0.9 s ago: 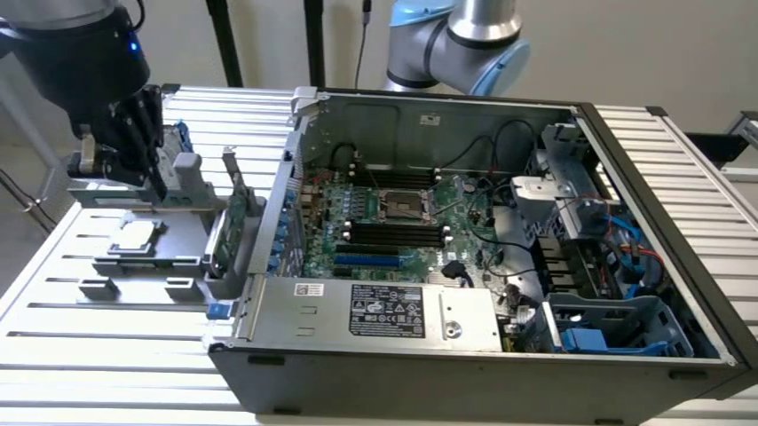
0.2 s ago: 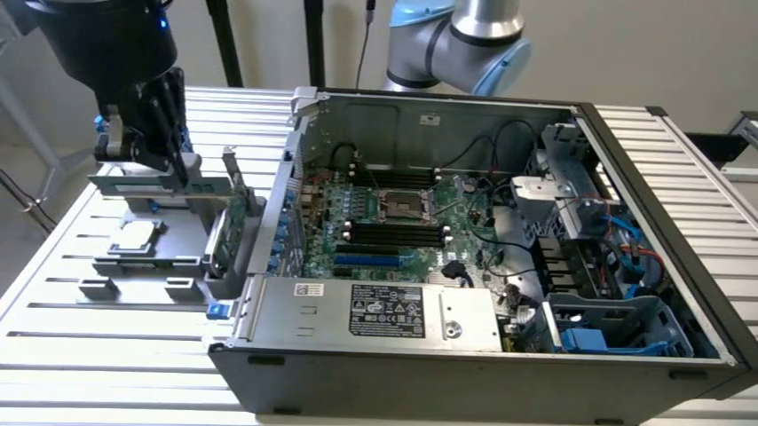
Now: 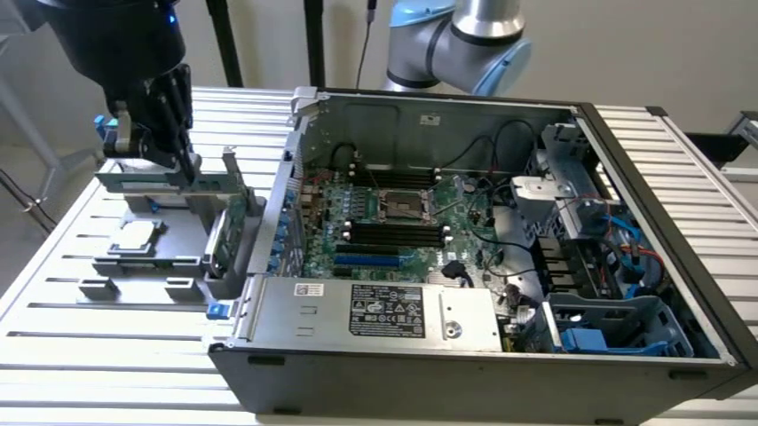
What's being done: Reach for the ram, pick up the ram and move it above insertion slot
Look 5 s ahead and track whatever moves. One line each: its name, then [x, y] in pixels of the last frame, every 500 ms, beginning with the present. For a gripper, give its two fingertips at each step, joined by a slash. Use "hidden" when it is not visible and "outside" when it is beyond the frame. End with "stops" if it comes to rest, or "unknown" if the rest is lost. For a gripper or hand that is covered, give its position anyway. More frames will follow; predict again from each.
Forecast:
green RAM stick: [169, 182] [182, 177] [196, 171] [207, 166] [218, 160] [228, 155] [237, 149] [249, 145] [260, 142] [272, 137] [285, 134]
gripper: [188, 181]/[187, 183] [203, 175]/[202, 177] [216, 169]/[215, 171] [226, 164]/[226, 166] [236, 159]/[236, 161] [246, 154]/[246, 156] [255, 148]/[255, 150] [265, 144]/[265, 146] [278, 141]/[277, 142] [290, 137]/[289, 139] [301, 132]/[301, 134]

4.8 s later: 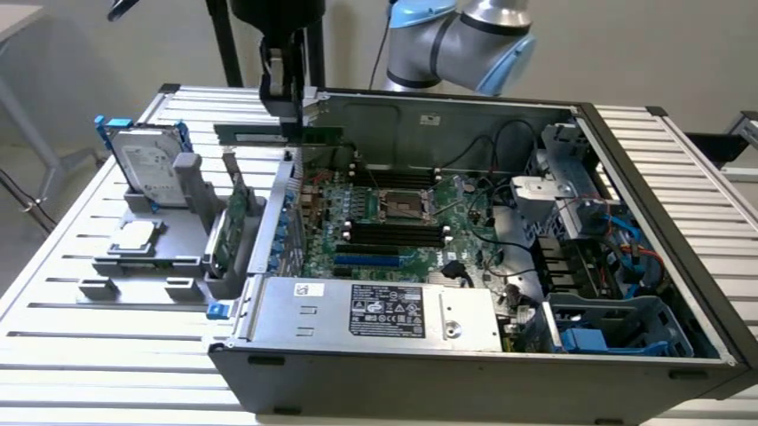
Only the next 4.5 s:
green RAM stick: [278, 135] [296, 133] [313, 131] [330, 129] [347, 127] [364, 126] [381, 124] [395, 122] [402, 122] [406, 122]
gripper: [296, 134]/[296, 136] [308, 130]/[307, 131] [321, 126]/[321, 128] [341, 125]/[341, 127] [362, 126]/[362, 127] [381, 127]/[381, 128] [396, 124]/[396, 125] [410, 121]/[411, 122] [420, 121]/[421, 122] [424, 122]/[424, 123]

